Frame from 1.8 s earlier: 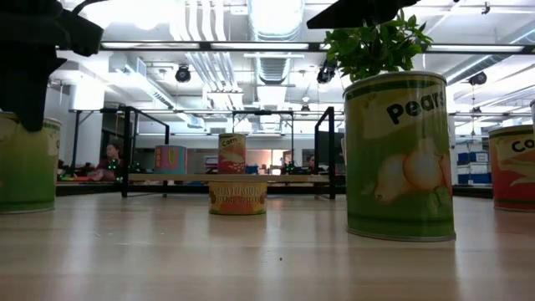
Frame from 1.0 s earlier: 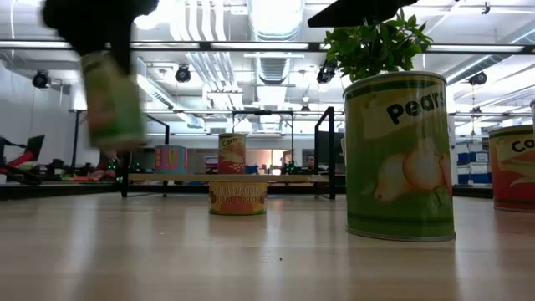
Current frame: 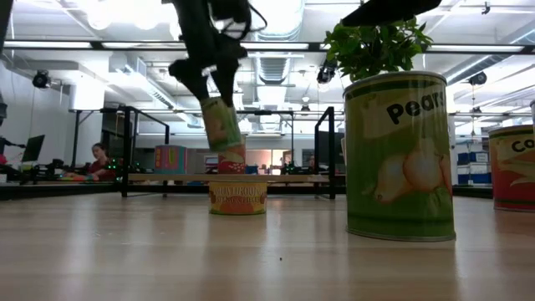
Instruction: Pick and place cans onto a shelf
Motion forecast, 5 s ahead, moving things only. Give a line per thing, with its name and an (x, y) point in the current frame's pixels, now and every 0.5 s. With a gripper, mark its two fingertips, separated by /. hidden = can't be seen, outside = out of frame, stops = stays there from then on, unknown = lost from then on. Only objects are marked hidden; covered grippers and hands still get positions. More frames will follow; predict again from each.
green oranges can: (221, 124) (226, 143) (224, 150) stops
robot's left gripper: (209, 108)/(227, 106) (215, 125)/(234, 127) (219, 122)/(237, 124) (253, 50)/(257, 45) (208, 20)/(209, 17) (188, 25)/(188, 25) (182, 25)/(182, 25) stops
robot's right gripper: (342, 21)/(342, 21) (342, 22)/(342, 22) (342, 22)/(342, 22) (340, 18)/(340, 18) (300, 20)/(300, 20) (240, 61)/(240, 61) (227, 125)/(227, 125) (237, 130)/(237, 130) (247, 125)/(247, 125) (243, 138)/(243, 138) (241, 116)/(241, 116)

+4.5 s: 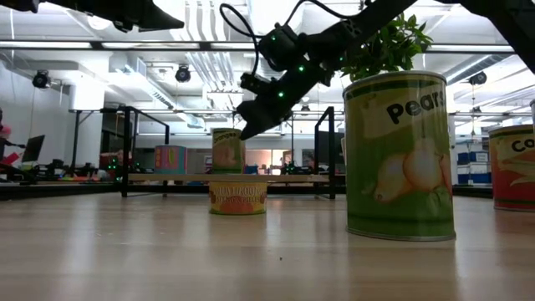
green pears can: (399, 156) (399, 156) (399, 156) (399, 156) (399, 156) (399, 156) (399, 156) (392, 156) (362, 152) (311, 140) (259, 129)
robot's left gripper: (183, 26)/(183, 26) (183, 26)/(183, 26) (186, 30)/(186, 30) (190, 37)/(190, 37) (194, 29)/(194, 29) (196, 29)/(196, 29) (196, 29)/(196, 29) (196, 30)/(196, 30) (196, 29)/(196, 29) (195, 17)/(195, 17) (193, 15)/(193, 15)
robot's right gripper: (243, 138)/(243, 138) (241, 116)/(241, 116) (248, 81)/(248, 81) (328, 57)/(328, 57) (401, 37)/(401, 37) (423, 36)/(387, 61) (477, 39)/(393, 88) (452, 88)/(382, 122) (422, 76)/(376, 109) (276, 28)/(280, 54) (258, 114)/(270, 120)

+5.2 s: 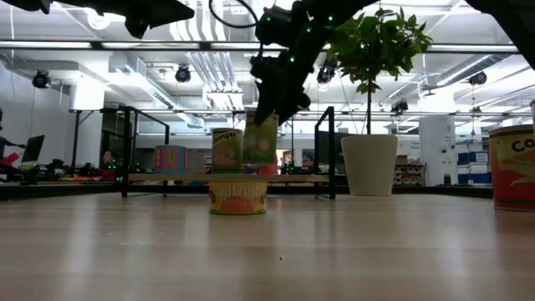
green pears can: (261, 138) (260, 149) (260, 149) (260, 149) (253, 149) (244, 149) (236, 149) (231, 149) (223, 149) stops
robot's left gripper: (193, 15)/(193, 15) (193, 15)/(193, 15) (193, 15)/(193, 15) (193, 16)/(193, 16) (193, 16)/(193, 16) (193, 16)/(193, 16) (193, 16)/(193, 16) (193, 17)/(193, 17) (193, 17)/(193, 17) (193, 18)/(193, 18) (190, 34)/(190, 34)
robot's right gripper: (259, 124)/(270, 129) (256, 135)/(269, 139) (257, 115)/(270, 121) (289, 120)/(294, 123) (276, 136)/(276, 136) (264, 131)/(264, 131) (256, 132)/(256, 132) (250, 135)/(250, 135) (243, 133)/(243, 133) (249, 111)/(249, 111) (236, 71)/(236, 71)

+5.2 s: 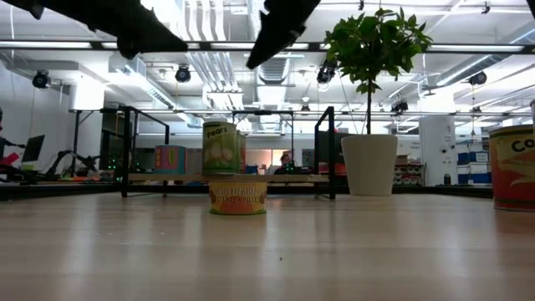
robot's left gripper: (187, 49)/(187, 49) (191, 97)/(191, 97) (200, 124)/(200, 124) (205, 137)/(205, 137) (210, 134)/(210, 134) (199, 126)/(199, 126) (199, 126)/(199, 126) (201, 127)/(201, 127) (202, 124)/(202, 124) (228, 66)/(228, 66) outside
robot's right gripper: (253, 66)/(253, 66) (280, 42)/(280, 42) (295, 71)/(295, 71) (296, 72)/(296, 72) (296, 73)/(296, 74) (298, 76)/(298, 76) (301, 80)/(301, 80) (302, 82)/(302, 82) (303, 81)/(303, 81) (319, 78)/(319, 78) (381, 70)/(381, 70)

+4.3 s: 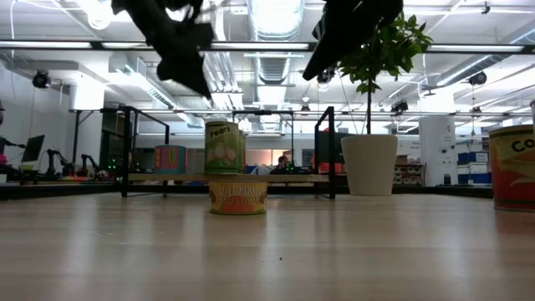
red vegetable can: hidden hidden hidden hidden hidden hidden hidden hidden (339, 85) (311, 114) (282, 142)
robot's left gripper: (210, 99)/(210, 99) (218, 6)/(218, 6) outside outside outside outside outside outside outside outside outside
robot's right gripper: (310, 76)/(310, 76) (348, 63)/(348, 63) (455, 79)/(455, 79) (518, 33)/(515, 43) outside outside outside outside (337, 37)/(350, 69) (273, 94)/(281, 98) (278, 129)/(283, 129)

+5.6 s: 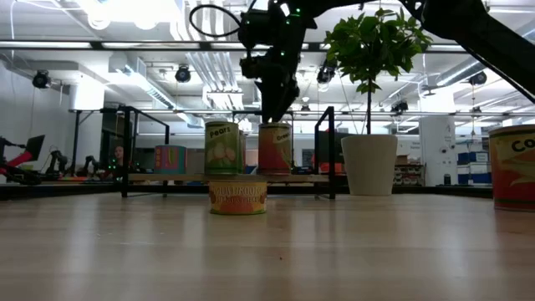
robot's left gripper: outside outside outside outside outside outside (193, 5)/(193, 5) (198, 54)/(198, 54) (219, 68)/(219, 68) (229, 46)/(229, 46) (246, 1)/(246, 1)
robot's right gripper: (268, 123)/(275, 125) (273, 101)/(276, 104) (275, 125)/(275, 125) (267, 134)/(267, 134) (265, 133)/(265, 133) (274, 64)/(274, 64) outside outside outside (429, 79)/(429, 80) outside

